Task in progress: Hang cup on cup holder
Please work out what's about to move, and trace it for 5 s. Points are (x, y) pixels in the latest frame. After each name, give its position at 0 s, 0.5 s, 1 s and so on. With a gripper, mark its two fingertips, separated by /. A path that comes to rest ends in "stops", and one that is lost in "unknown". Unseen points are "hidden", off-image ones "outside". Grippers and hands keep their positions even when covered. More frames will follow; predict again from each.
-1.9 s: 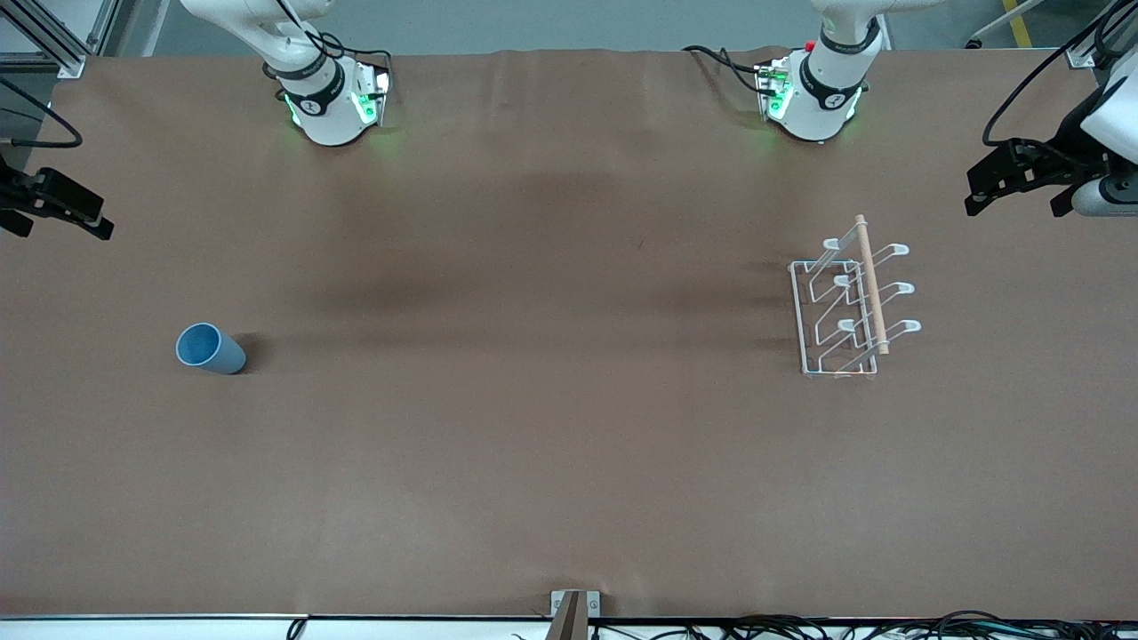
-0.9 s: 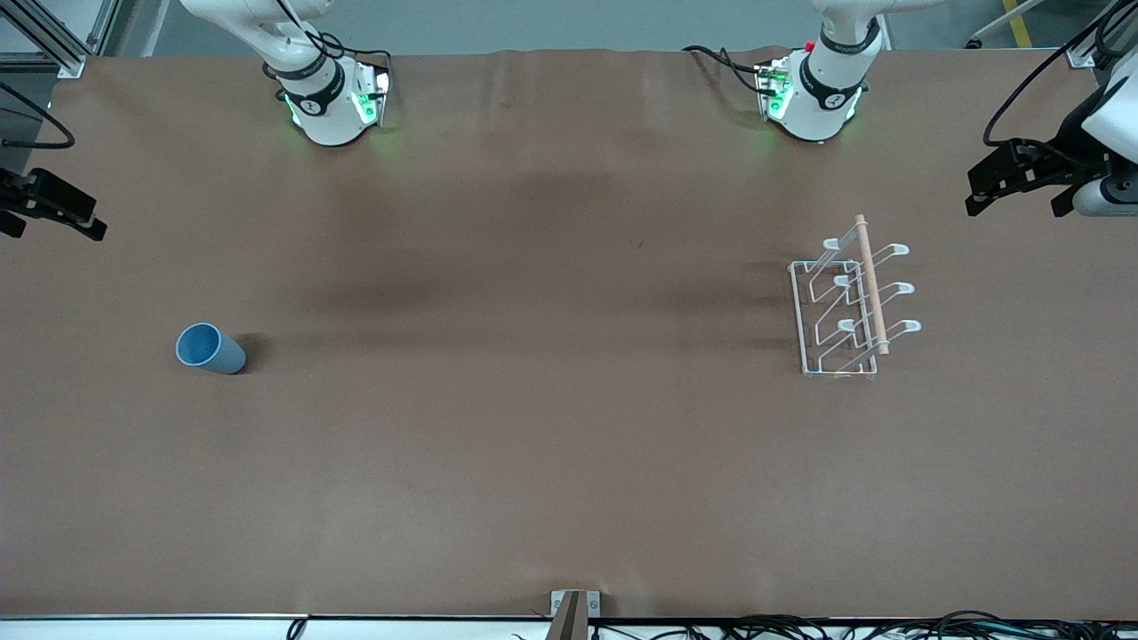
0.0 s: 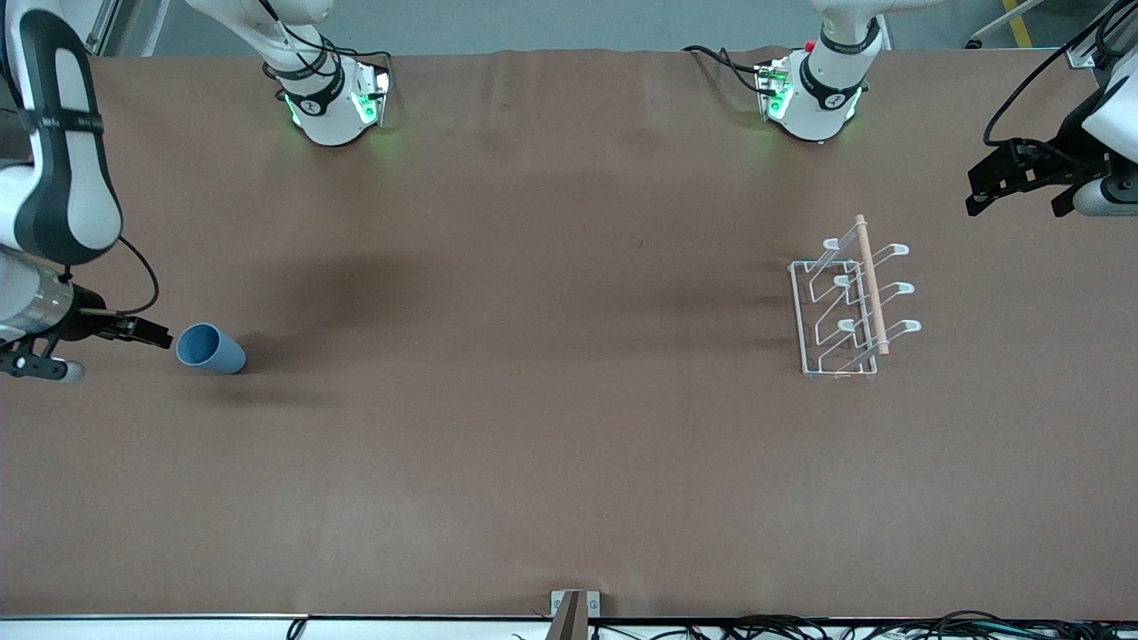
blue cup: (210, 348) (210, 348) (213, 348) (225, 347) (274, 331) (361, 294) (447, 262) (476, 259) (486, 257) stops
robot's left gripper: (972, 210)/(1052, 210) (972, 210)/(1052, 210) (973, 210)/(1052, 210) (972, 211)/(1052, 211) (953, 208)/(1033, 212) (811, 199)/(884, 223) (641, 186)/(702, 228) (572, 171)/(626, 220) (523, 197)/(572, 246) (499, 218)/(544, 266) (487, 222)/(528, 270)
robot's right gripper: (112, 333)/(164, 342) (141, 341)/(186, 350) (183, 347)/(209, 350) (200, 344)/(202, 344) (261, 334)/(263, 334) (352, 297)/(352, 297) (452, 259)/(452, 258) (480, 253)/(479, 253) (494, 254)/(493, 253) stops

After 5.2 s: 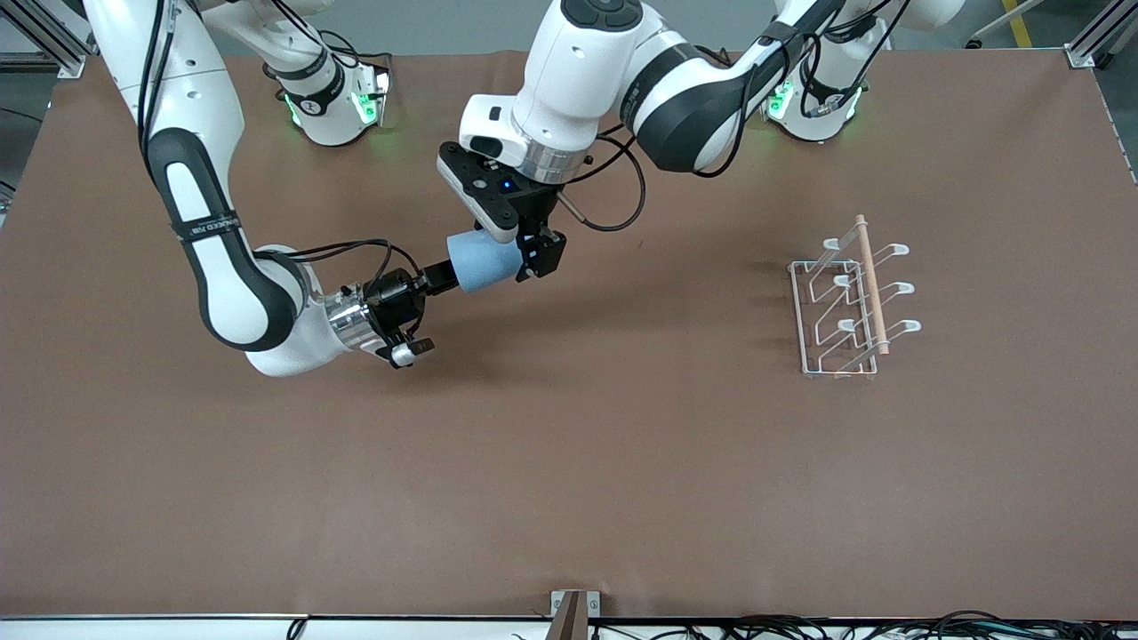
blue cup: (489, 258) (489, 260) (487, 264) (496, 275) (561, 295) (644, 309) (735, 301) (816, 291) (849, 296) (860, 295) (859, 297)
robot's left gripper: (481, 229)/(520, 277) (479, 232)/(514, 279) (476, 244)/(505, 288) (486, 257)/(512, 296) (537, 266)/(562, 305) (644, 294)/(666, 335) (746, 288)/(763, 332) (816, 277)/(829, 320) (856, 282)/(871, 325) (864, 279)/(882, 320) (860, 278)/(879, 317)
robot's right gripper: (498, 252)/(497, 252) (498, 253)/(497, 253) (498, 256)/(497, 255) (498, 256)/(495, 255) (463, 276)/(459, 272) (349, 303)/(366, 290) (204, 322)/(244, 308) (78, 312)/(142, 302) (38, 275)/(105, 270) (32, 244)/(108, 242) (54, 234)/(124, 237)

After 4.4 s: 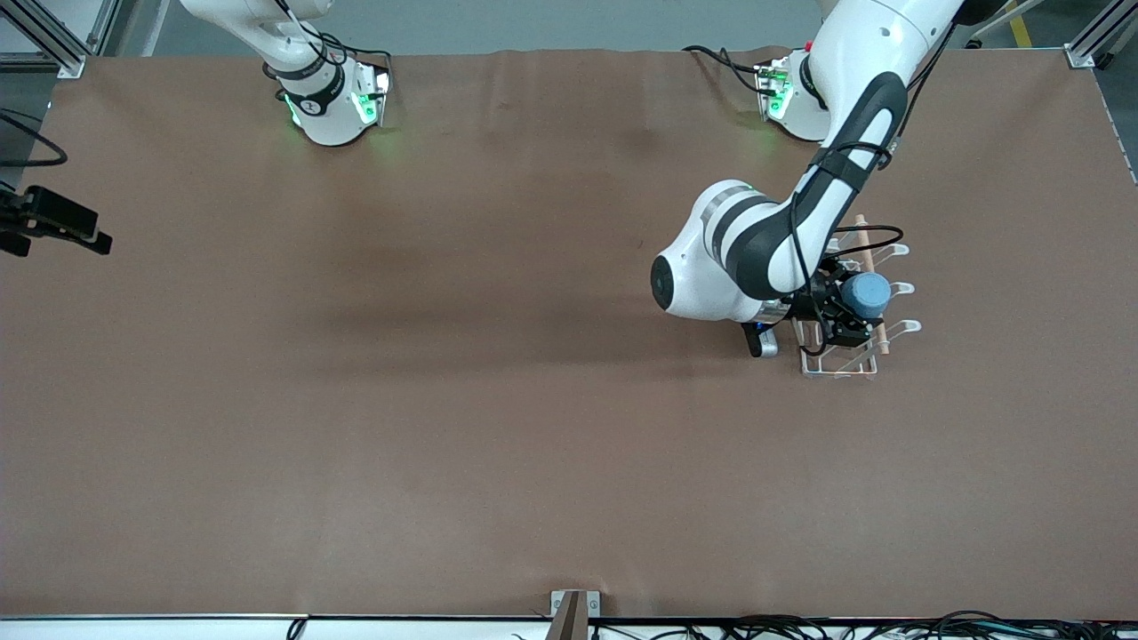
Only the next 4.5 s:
blue cup: (861, 295) (859, 297) (857, 299) (855, 308) (846, 322) (832, 336) stops
robot's left gripper: (864, 279)/(882, 321) (860, 277)/(880, 316) (858, 287)/(878, 325) (853, 294)/(874, 331) (848, 296)/(875, 338) (845, 304)/(889, 343) (904, 309)/(971, 341) (943, 314)/(1026, 343) (953, 295)/(1045, 306) (1011, 248)/(1098, 249)
robot's right gripper: (30, 248)/(106, 246) (50, 236)/(121, 239) (55, 222)/(126, 225) (45, 223)/(117, 224) (33, 231)/(106, 232) stops

